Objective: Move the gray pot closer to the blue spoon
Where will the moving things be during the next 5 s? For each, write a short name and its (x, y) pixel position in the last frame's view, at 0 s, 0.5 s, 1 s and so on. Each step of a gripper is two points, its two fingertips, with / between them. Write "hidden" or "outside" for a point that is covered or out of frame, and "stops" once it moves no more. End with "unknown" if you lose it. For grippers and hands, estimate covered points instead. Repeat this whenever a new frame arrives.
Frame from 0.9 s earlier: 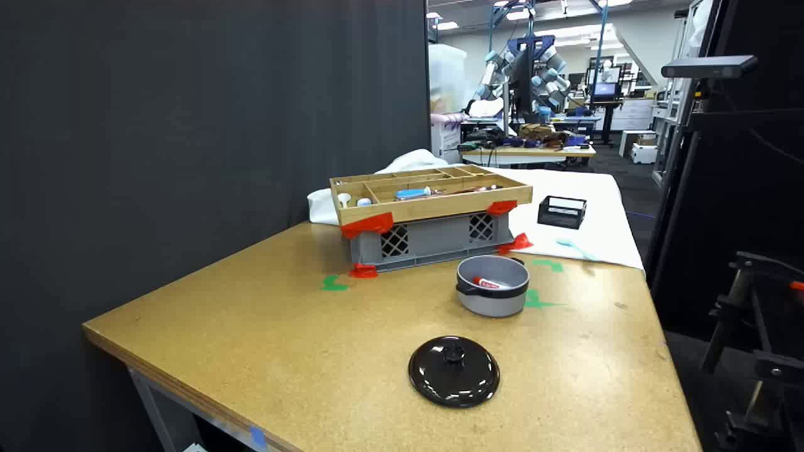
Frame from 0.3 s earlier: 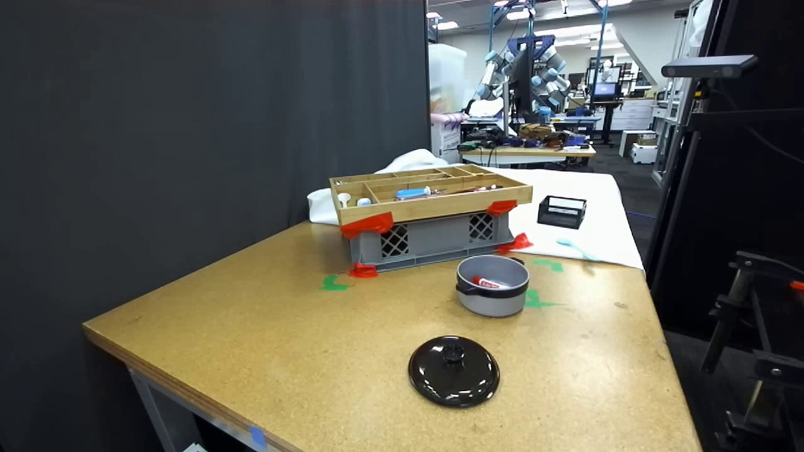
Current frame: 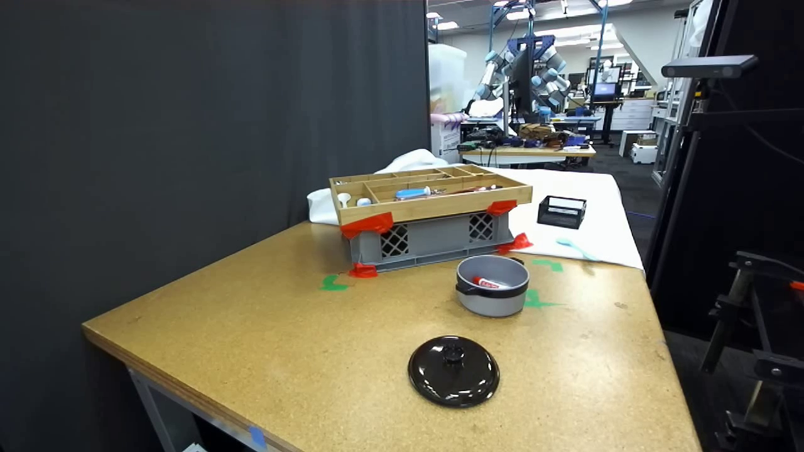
gray pot with black handles: (492, 285) (492, 285) (492, 285) (492, 285) (492, 285) (492, 285) (492, 285) (494, 285) (496, 286) (503, 285) (529, 280)
red and white marker: (494, 285) (494, 285) (494, 285) (494, 285) (494, 285) (494, 285) (494, 285) (495, 285) (496, 286) (503, 285) (530, 280)
gripper: outside (548, 62)/(536, 52) (482, 126)/(465, 129) (468, 144)/(450, 153) (466, 166)/(451, 178) (439, 224)/(429, 240) (438, 245)/(430, 263) (447, 275)/(443, 285) (445, 291)/(445, 291) (468, 300)/(468, 301) (509, 300)/(509, 301)

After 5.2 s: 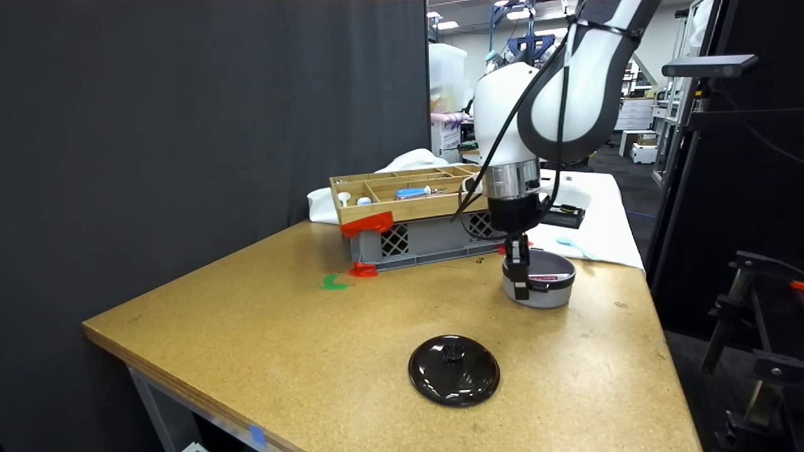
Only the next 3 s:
red and white marker: (540, 277) (553, 276) (559, 272) stops
gripper: (521, 299)/(521, 299) (542, 288)/(542, 288) (561, 286)/(561, 287) (533, 266)/(533, 266) (514, 201)/(514, 204) (506, 152)/(508, 161) (498, 136)/(503, 146)

